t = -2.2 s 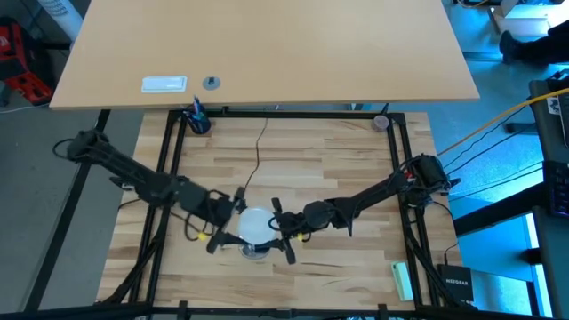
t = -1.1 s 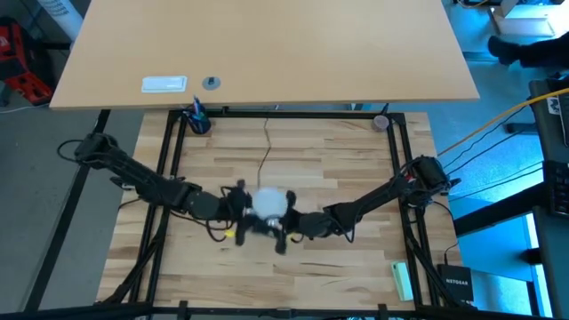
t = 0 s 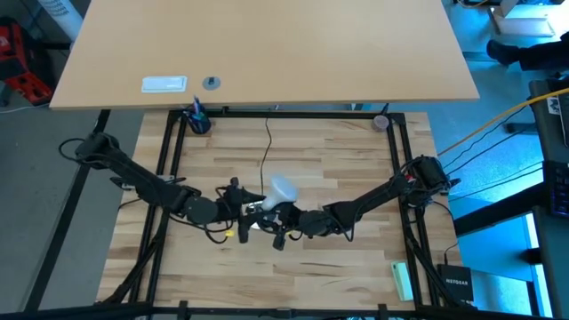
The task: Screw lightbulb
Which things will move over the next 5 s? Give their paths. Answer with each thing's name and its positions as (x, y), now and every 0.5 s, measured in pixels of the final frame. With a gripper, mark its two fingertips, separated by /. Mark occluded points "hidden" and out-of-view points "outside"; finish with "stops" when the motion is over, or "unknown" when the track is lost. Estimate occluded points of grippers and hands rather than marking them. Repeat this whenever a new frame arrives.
white lightbulb: (279, 192) (279, 193) (279, 192) (278, 193) (277, 196) (275, 199) (256, 188) (225, 169) (219, 168) (222, 170) (225, 174)
robot's left gripper: (267, 198)/(270, 211) (272, 203)/(275, 211) (272, 201)/(274, 210) (271, 202)/(273, 211) (270, 206)/(272, 214) (267, 205)/(269, 213) (255, 197)/(257, 203) (212, 176)/(217, 180) (207, 176)/(215, 181) (209, 180)/(217, 187) (211, 181)/(219, 189)
robot's right gripper: (257, 217)/(261, 206) (258, 217)/(261, 206) (258, 217)/(262, 206) (261, 216)/(265, 206) (262, 218)/(265, 208) (264, 222)/(267, 213) (263, 221)/(266, 212) (263, 220)/(266, 211) (263, 220)/(266, 211) (263, 220)/(267, 211) (266, 221)/(274, 202)

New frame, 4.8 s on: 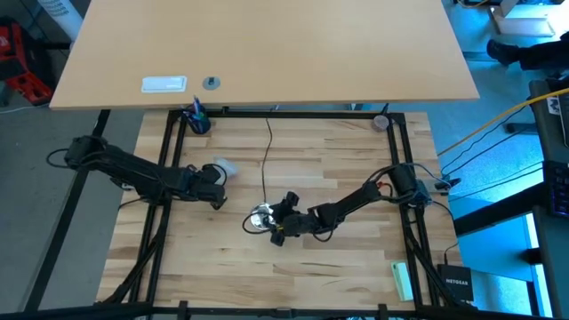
white lightbulb: (223, 172) (228, 177) (234, 183) (235, 185) (235, 185) (234, 183) (231, 179) (227, 174) (219, 170) (211, 169) (204, 169)
robot's left gripper: (210, 181)/(218, 188) (221, 182)/(225, 190) (222, 167)/(224, 178) (226, 181)/(223, 194) (220, 180)/(218, 191) (214, 175)/(213, 186) (219, 174)/(219, 184) stops
robot's right gripper: (264, 220)/(269, 207) (273, 207)/(282, 185) (294, 183)/(300, 160) (315, 177)/(315, 158) (330, 181)/(328, 161) (347, 170)/(350, 153) (351, 173)/(354, 157) (350, 180)/(352, 162) stops

